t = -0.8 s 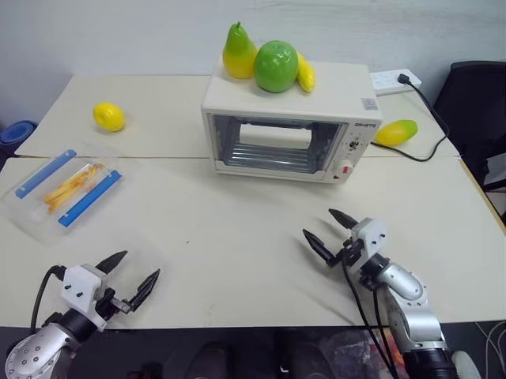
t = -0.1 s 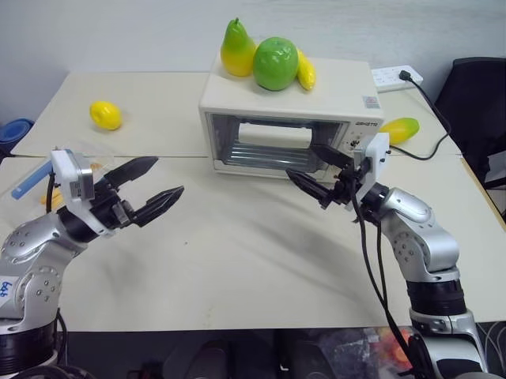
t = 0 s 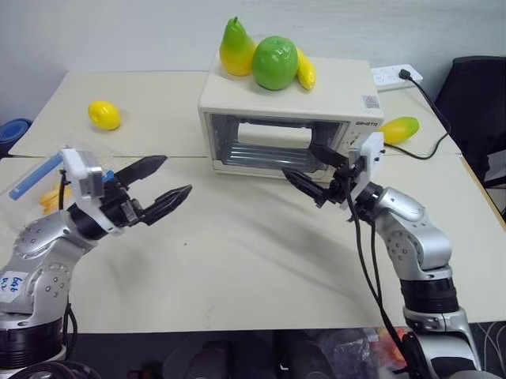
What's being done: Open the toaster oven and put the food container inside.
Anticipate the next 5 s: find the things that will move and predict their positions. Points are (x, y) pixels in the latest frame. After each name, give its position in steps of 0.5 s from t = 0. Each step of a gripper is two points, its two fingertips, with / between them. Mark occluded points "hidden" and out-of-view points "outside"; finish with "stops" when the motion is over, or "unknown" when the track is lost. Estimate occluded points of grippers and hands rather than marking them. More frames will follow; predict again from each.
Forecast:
glass toaster oven door with white handle: (274, 144) (270, 169) (270, 186) (270, 203) stops
clear food container with blue clips and fries: (66, 188) (66, 188) (66, 188) (66, 188) (66, 188) (66, 188) (65, 186) (70, 179) (140, 174) (243, 181) (262, 191)
left gripper: (167, 156)/(192, 186) (180, 148)/(200, 171) (206, 171)/(217, 183) (232, 193)/(233, 195) (112, 220)/(135, 219) (24, 223)/(42, 226) (28, 209)/(32, 216) (47, 200)/(50, 204) (102, 176)/(104, 181) (198, 171)/(199, 175) (224, 147)/(224, 152)
right gripper: (307, 145)/(281, 168) (296, 183)/(270, 216) (327, 204)/(301, 235) (359, 225)/(332, 254) (343, 192)/(317, 226) (299, 188)/(281, 229) (290, 196)/(274, 239) (301, 200)/(283, 239) (333, 207)/(311, 242) (341, 208)/(317, 240) (337, 208)/(312, 241)

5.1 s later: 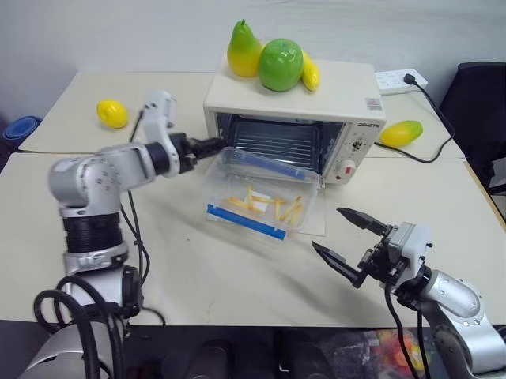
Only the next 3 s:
glass toaster oven door with white handle: (270, 203) (270, 203) (270, 203) (270, 203) (274, 183) (278, 157) (281, 142)
clear food container with blue clips and fries: (261, 193) (273, 193) (275, 168) (277, 143) stops
left gripper: (225, 141)/(225, 146) (221, 221)/(222, 224) (221, 196)/(225, 204) (221, 171)/(229, 183) (195, 176)/(206, 200) (176, 187)/(190, 216) (166, 213)/(179, 246)
right gripper: (336, 208)/(311, 242) (282, 239)/(281, 242) (296, 217)/(295, 219) (309, 194)/(308, 197) (323, 196)/(320, 203) (324, 194)/(319, 207) (327, 213)/(320, 240)

